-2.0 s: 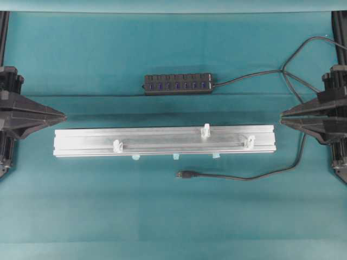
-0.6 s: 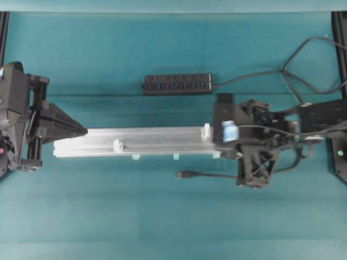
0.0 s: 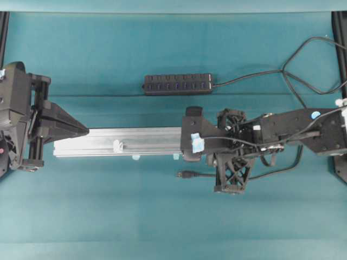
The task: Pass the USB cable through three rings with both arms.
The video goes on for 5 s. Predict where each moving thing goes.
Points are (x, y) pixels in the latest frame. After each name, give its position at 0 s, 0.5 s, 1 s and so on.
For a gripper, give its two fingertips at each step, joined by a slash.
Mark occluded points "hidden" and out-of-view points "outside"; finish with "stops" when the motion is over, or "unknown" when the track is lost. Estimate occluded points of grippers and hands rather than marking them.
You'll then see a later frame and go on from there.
black USB cable: (283, 109) (283, 109) (283, 109) (283, 109) (283, 109) (283, 109) (283, 109) (283, 109) (284, 108) (288, 106) (292, 100)
robot's right gripper: (207, 161)/(207, 160) (206, 185)/(207, 150) (204, 189)/(204, 158) (201, 189)/(200, 163) (200, 189)/(200, 163) (201, 185)/(201, 167) (202, 173)/(202, 172) (202, 172)/(202, 171) (203, 173)/(203, 172) (211, 171)/(211, 170) (229, 161)/(229, 159)

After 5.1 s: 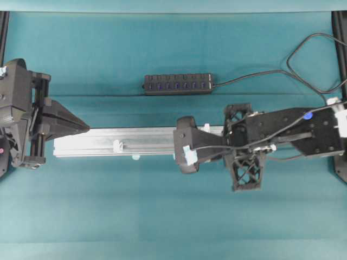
black USB cable: (293, 99) (301, 92) (306, 87) (307, 85) (306, 85) (304, 86) (303, 86) stops
robot's left gripper: (88, 127)/(88, 127) (88, 126)/(88, 127) (88, 125)/(88, 126) (88, 123)/(88, 124) (90, 124)/(90, 125) (90, 124)/(90, 125) (102, 116)/(102, 117) (131, 115)/(132, 116) (152, 114)/(152, 115) (171, 107)/(173, 130) (200, 105)/(203, 138)
robot's right gripper: (232, 156)/(232, 155) (264, 133)/(264, 132) (291, 135)/(290, 134) (288, 141)/(288, 140) (282, 142)/(282, 141) (270, 141)/(270, 140) (264, 142)/(264, 141) (261, 143)/(261, 142) (260, 143)/(260, 143) (260, 144)/(260, 143) (257, 144)/(257, 143)

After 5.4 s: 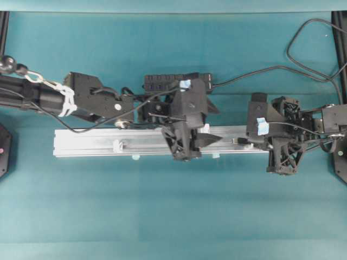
robot's left gripper: (219, 110)/(223, 141) (233, 136)/(234, 167) (239, 124)/(242, 153) (240, 128)/(242, 156) (244, 130)/(245, 151) (242, 133)/(243, 149) (242, 133)/(243, 150) (242, 138)/(242, 147) (242, 138)/(242, 146) (242, 137)/(242, 146) (238, 137)/(238, 145)
robot's right gripper: (257, 144)/(257, 143) (255, 144)/(255, 143) (255, 144)/(255, 143) (252, 144)/(252, 143) (252, 144)/(252, 143) (252, 144)/(253, 143) (252, 144)/(253, 143) (253, 144)/(253, 143) (253, 144)/(253, 143) (254, 148)/(255, 140) (255, 158)/(259, 128)

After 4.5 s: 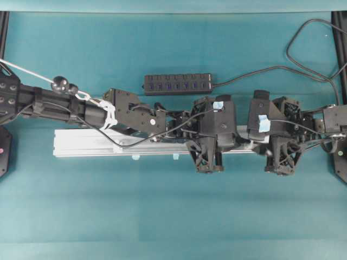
black USB cable: (300, 87) (299, 87) (298, 87) (297, 87) (295, 87) (294, 87) (294, 87) (293, 87) (291, 87) stops
robot's left gripper: (242, 137)/(242, 146) (238, 137)/(238, 145) (236, 132)/(236, 141) (235, 130)/(236, 139) (235, 130)/(235, 139) (235, 129)/(235, 138) (233, 129)/(233, 138) (227, 117)/(227, 148) (187, 117)/(187, 146) (170, 116)/(170, 145) (170, 115)/(170, 144)
robot's right gripper: (254, 148)/(255, 140) (255, 158)/(259, 128) (250, 155)/(254, 125) (239, 151)/(243, 121) (238, 140)/(240, 131) (235, 136)/(235, 134) (234, 136)/(235, 134) (236, 137)/(236, 135) (229, 138)/(230, 136) (222, 133)/(222, 131) (220, 135)/(220, 133)

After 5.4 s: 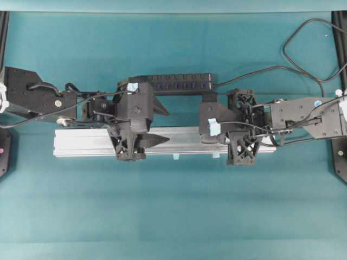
black USB cable: (288, 88) (286, 88) (285, 88) (285, 88) (285, 88) (285, 88) (285, 88) (285, 88) (284, 89) (282, 89) (280, 89)
robot's left gripper: (169, 112)/(170, 141) (169, 112)/(170, 141) (174, 115)/(175, 142) (195, 119)/(196, 144) (200, 115)/(201, 139) (201, 119)/(202, 136) (202, 124)/(203, 133) (202, 124)/(203, 132) (200, 124)/(201, 132) (192, 131)/(193, 139) (190, 127)/(190, 136)
robot's right gripper: (216, 134)/(216, 133) (212, 131)/(212, 129) (208, 131)/(207, 130) (207, 131)/(207, 130) (208, 131)/(207, 130) (207, 131)/(207, 130) (208, 131)/(208, 130) (209, 137)/(209, 126) (214, 148)/(213, 115) (212, 145)/(212, 113) (204, 143)/(204, 111)

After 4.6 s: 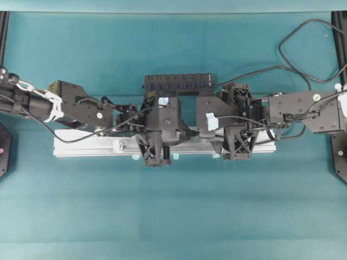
black USB cable: (281, 89) (279, 89) (277, 90) (275, 90) (274, 90) (274, 90) (272, 91) (270, 92) (268, 93) (266, 95) (265, 96)
robot's left gripper: (191, 130)/(191, 139) (188, 128)/(188, 136) (182, 126)/(182, 135) (179, 125)/(179, 134) (177, 124)/(177, 133) (176, 123)/(176, 132) (168, 109)/(169, 143) (140, 107)/(140, 141) (126, 106)/(126, 141) (110, 108)/(111, 142) (85, 111)/(86, 144)
robot's right gripper: (212, 145)/(212, 112) (203, 143)/(203, 110) (194, 141)/(194, 108) (189, 134)/(189, 114) (186, 126)/(186, 124) (185, 127)/(185, 126) (178, 125)/(178, 125) (170, 126)/(171, 125) (164, 128)/(164, 127) (157, 135)/(157, 134) (154, 139)/(154, 138)

